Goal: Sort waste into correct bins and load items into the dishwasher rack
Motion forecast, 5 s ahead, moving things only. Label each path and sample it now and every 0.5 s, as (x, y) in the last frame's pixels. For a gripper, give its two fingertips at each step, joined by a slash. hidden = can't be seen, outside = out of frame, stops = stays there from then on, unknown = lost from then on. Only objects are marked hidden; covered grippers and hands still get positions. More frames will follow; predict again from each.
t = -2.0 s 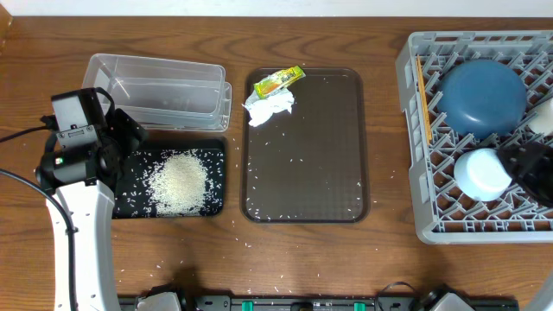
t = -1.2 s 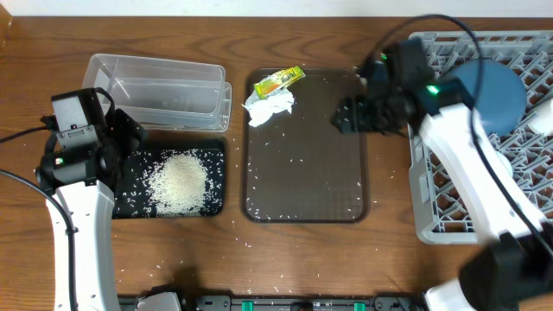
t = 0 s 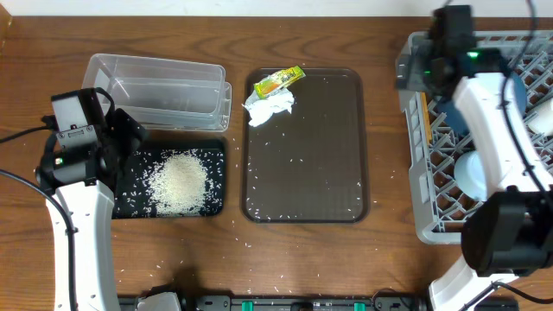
crumpled white napkin: (269, 106) (269, 106) (269, 106) (269, 106) (269, 106) (271, 114) hidden hidden (170, 104) stops
yellow-green snack wrapper: (279, 81) (279, 81) (279, 81) (279, 81) (279, 81) (283, 85) (271, 95) stops
left gripper: (111, 164)/(143, 136) (179, 143)/(220, 134) (233, 115)/(279, 121) (253, 95)/(298, 106) (257, 102)/(294, 112) (270, 107)/(280, 111) (251, 88)/(261, 90) (187, 81)/(195, 76) (162, 91)/(191, 70) (213, 84)/(250, 81) (257, 86)/(289, 98)
right gripper: (398, 76)/(444, 79) (409, 75)/(454, 81) (416, 74)/(460, 81) stops

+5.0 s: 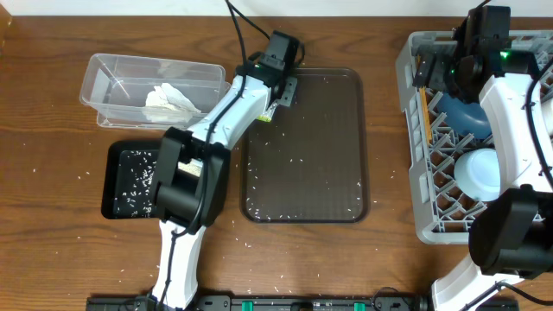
yellow-green snack wrapper: (269, 97) (269, 97) (269, 94) (208, 95) (174, 101) stops
left gripper: (257, 86)/(289, 98) (264, 95)/(280, 102) (264, 93)/(276, 98) (199, 92)/(214, 85) (161, 99)/(186, 74) (141, 123)/(176, 88) (124, 219)/(159, 187) (128, 252)/(162, 219) (136, 214)/(181, 195) (144, 176)/(199, 172) (140, 173)/(197, 169)

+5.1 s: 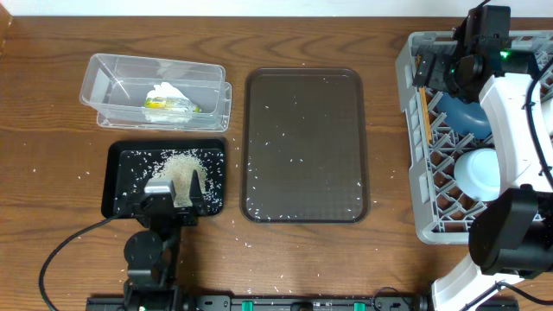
right gripper: (416, 74)/(460, 81) (416, 74)/(460, 81) (416, 74)/(460, 81) (416, 74)/(460, 81) (416, 74)/(460, 81) (425, 69)/(471, 77) (430, 78)/(477, 82) (416, 110)/(465, 107) (400, 147)/(449, 143) (396, 166)/(447, 163) (395, 174)/(446, 171)

